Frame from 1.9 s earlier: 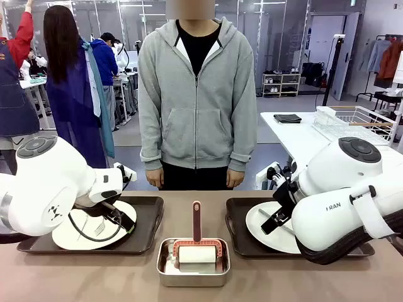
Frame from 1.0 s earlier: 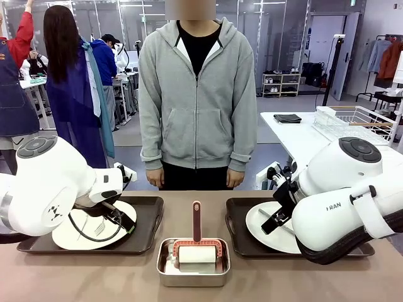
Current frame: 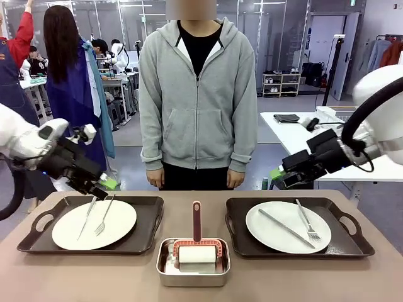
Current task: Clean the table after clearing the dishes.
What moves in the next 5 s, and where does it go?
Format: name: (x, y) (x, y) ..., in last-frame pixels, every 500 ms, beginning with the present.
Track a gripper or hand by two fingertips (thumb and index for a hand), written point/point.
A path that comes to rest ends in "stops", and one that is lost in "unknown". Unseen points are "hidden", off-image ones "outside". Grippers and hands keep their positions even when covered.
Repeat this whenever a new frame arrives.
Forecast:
dark brown tray: (96, 225) (96, 225) (96, 225) (96, 225) (96, 225) (96, 225) (96, 225) (96, 225) (96, 224) (126, 203) (218, 158)
white plate: (94, 225) (94, 225) (94, 225) (94, 225) (94, 225) (94, 225) (94, 225) (94, 225) (94, 225) (125, 202) (216, 157)
silver knife: (87, 217) (87, 217) (87, 217) (87, 217) (87, 217) (87, 217) (87, 217) (87, 217) (87, 217) (111, 201) (205, 159)
silver fork: (105, 216) (105, 216) (105, 216) (105, 216) (105, 216) (105, 216) (105, 216) (105, 216) (105, 216) (132, 197) (216, 152)
hand on the left: (164, 184)/(160, 187) (164, 184)/(161, 187) (165, 184)/(161, 188) (165, 184)/(161, 188) (163, 184)/(159, 188) (154, 182)/(151, 186) (145, 181)/(142, 184) (55, 193)/(42, 198) (48, 207)/(35, 214) (69, 197)/(67, 209) (186, 158)/(191, 173)
hand on the right: (227, 184)/(230, 187) (228, 184)/(231, 188) (229, 185)/(232, 189) (229, 185)/(232, 189) (229, 185)/(231, 189) (226, 186)/(229, 190) (223, 187)/(227, 191) (171, 198)/(173, 210) (160, 209)/(164, 217) (181, 184)/(180, 193) (230, 135)/(236, 142)
robot's left gripper: (115, 188)/(107, 197) (94, 175)/(99, 196) (98, 173)/(103, 193) (48, 181)/(54, 203) outside outside stops
robot's right gripper: (284, 184)/(271, 176) (294, 182)/(292, 162) (292, 181)/(289, 161) (350, 186)/(350, 162) outside outside outside stops

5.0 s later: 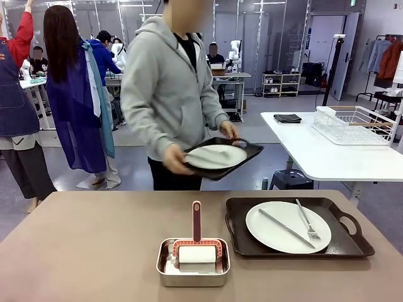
dark brown tray: (218, 158) (265, 144) (291, 136) (299, 133) (302, 133) stops
white plate: (216, 157) (263, 142) (289, 134) (297, 132) (302, 131) stops
silver knife: (205, 159) (260, 145) (289, 136) (298, 134) (302, 133) stops
silver fork: (216, 152) (261, 139) (288, 132) (297, 130) (300, 130) (300, 130) (300, 130) (300, 130) (295, 114) (296, 101) (297, 95)
dark gray cloth: (288, 118) (288, 118) (288, 118) (288, 118) (288, 118) (288, 118) (288, 118) (285, 117) (288, 102) (292, 100) (297, 101)
hand on the left: (186, 158)/(191, 173) (258, 144)/(262, 157) (299, 138)/(300, 147) (308, 135)/(309, 143) (311, 133)/(313, 142) (299, 133)/(298, 141) (300, 130)/(297, 134) (299, 130)/(295, 133) (301, 115)/(298, 119) (296, 103)/(294, 109) (290, 97)/(289, 104)
hand on the right: (230, 135)/(236, 142) (253, 124)/(257, 130) outside outside outside (281, 113)/(286, 115) (283, 115)/(288, 117) outside (282, 96)/(288, 98) (285, 95)/(292, 99) (288, 95)/(296, 99)
robot's left gripper: outside (18, 132)/(19, 152) (130, 103)/(126, 115) (181, 140)/(178, 145) (195, 183)/(194, 179) (198, 184)/(197, 179) (196, 182)/(193, 172) (199, 195)/(197, 181) (200, 209)/(200, 195) (197, 224)/(199, 210) (197, 225)/(197, 221)

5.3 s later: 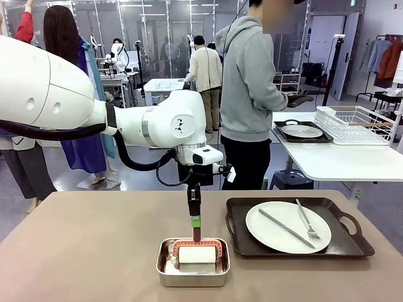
pink lint roller: (197, 242) (198, 242) (178, 211) (143, 199) (137, 209) (138, 212) (139, 219) (136, 226) (107, 228) (67, 229) (32, 225)
silver knife: (300, 131) (300, 131) (300, 131) (300, 131) (300, 131) (300, 131) (300, 113) (300, 95) (296, 93) (293, 94) (292, 96)
silver fork: (297, 95) (300, 96) (293, 94) (323, 98) (327, 112) stops
dark gray cloth: (298, 99) (292, 96) (292, 95) (282, 99) hidden hidden hidden (298, 96) (295, 94) (293, 94) (290, 98)
hand on the left: (288, 97)/(286, 104) (298, 96)/(296, 103) (293, 95)/(292, 101) (324, 97)/(323, 103) (321, 114)/(317, 120) (303, 126)/(299, 131) (299, 115)/(296, 120) (298, 98)/(296, 104) (295, 95)/(294, 101) (293, 95)/(292, 101) (291, 97)/(289, 103)
robot's left gripper: (197, 224)/(197, 224) (197, 225)/(198, 222) (173, 191)/(172, 190) (131, 179)/(127, 181) (127, 199)/(122, 202) (126, 195)/(122, 197) (129, 206)/(124, 209) (123, 216)/(119, 220) (102, 220)/(99, 224) (47, 222)/(44, 226) (12, 220)/(8, 224)

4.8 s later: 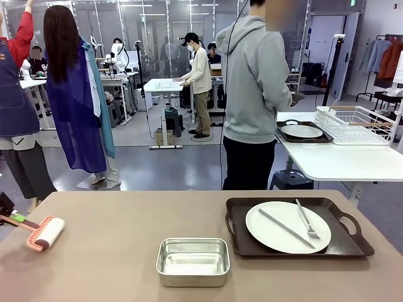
pink lint roller: (39, 230) (21, 217) (18, 204) (21, 209) (26, 198) (86, 161) (148, 173) (164, 189) (166, 193) (194, 222) (196, 235)
white plate: (302, 131) (302, 131) (302, 131) (302, 131) (302, 131) (301, 127) (298, 119) (299, 117) (297, 115) (346, 94) (366, 107)
silver knife: (292, 96) hidden (330, 84) (329, 109) stops
dark gray cloth: (294, 98) (285, 99) (276, 111) hidden hidden hidden (285, 110) (296, 106) (288, 109) (283, 112) hidden
hand on the left: (292, 96)/(290, 103) (290, 98)/(288, 103) (327, 89)/(327, 94) (328, 104)/(326, 109) (310, 132)/(305, 138) (306, 127)/(301, 133) (299, 115)/(294, 121) (298, 112)/(293, 118) (300, 108)/(296, 116) (352, 86)/(349, 93) (372, 90)/(373, 99)
robot's left gripper: (23, 221)/(20, 225) (1, 208)/outside outside outside (6, 190)/(3, 192) (85, 115)/(84, 115) (146, 142)/(148, 138) (155, 173)/(158, 168) (157, 173)/(159, 168) (195, 206)/(196, 202) (196, 216)/(196, 213)

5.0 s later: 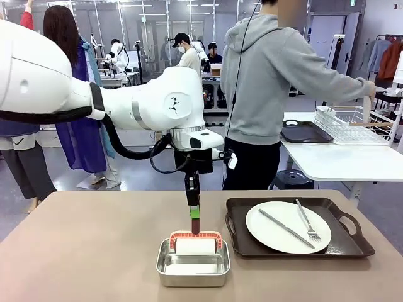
hand on the left: (372, 90)/(373, 99) (380, 96)/(383, 103) (346, 122)/(341, 128) (257, 155)/(247, 158) (268, 152)/(258, 154) (269, 151)/(260, 154) (256, 155)/(246, 157) (198, 172)/(192, 177) (184, 173)/(180, 178) (178, 177)/(176, 182) (203, 193)/(203, 202)
hand on the right: outside outside outside (280, 116)/(285, 118) (273, 118)/(280, 119) outside outside (250, 155)/(250, 160) (246, 171)/(247, 176) (263, 185)/(266, 190) (345, 194)/(352, 201)
robot's left gripper: (196, 216)/(196, 213) (196, 224)/(197, 221) (195, 227)/(196, 224) (194, 227)/(196, 218) (194, 221)/(196, 212) (194, 218)/(197, 207) (194, 219)/(197, 208) (183, 196)/(184, 191) (112, 170)/(110, 180) (8, 189)/(8, 207) outside

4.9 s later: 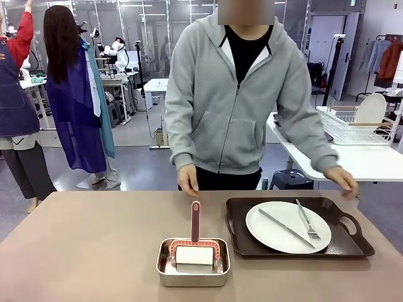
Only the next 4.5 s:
dark brown tray: (295, 227) (295, 227) (259, 196) (252, 169) (266, 146) (292, 130) (302, 130) stops
white plate: (288, 227) (288, 227) (255, 195) (250, 168) (264, 145) (289, 128) (298, 129) (300, 130) stops
silver knife: (286, 228) (286, 228) (253, 196) (248, 169) (262, 146) (288, 128) (297, 129) (299, 130) stops
silver fork: (307, 221) (307, 221) (270, 189) (261, 163) (270, 141) (290, 124) (298, 125) (300, 127) stops
hand on the left: (197, 189)/(198, 198) (229, 205)/(225, 221) (208, 178)/(203, 195) (216, 156)/(211, 173) (243, 138)/(240, 154) (284, 124)/(283, 138) (304, 132)/(302, 141) (306, 132)/(304, 139) (306, 130)/(303, 135) (305, 128)/(303, 132)
hand on the right: (344, 189)/(352, 196) (347, 213)/(351, 221) (300, 180)/(301, 188) (278, 153)/(279, 159) (272, 130)/(277, 134) (279, 113)/(284, 117) outside outside outside outside
robot's right gripper: outside outside outside outside outside (397, 151)/(396, 123) (260, 137)/(244, 127) (228, 166)/(213, 169) (229, 165)/(214, 169) (211, 173)/(205, 182)

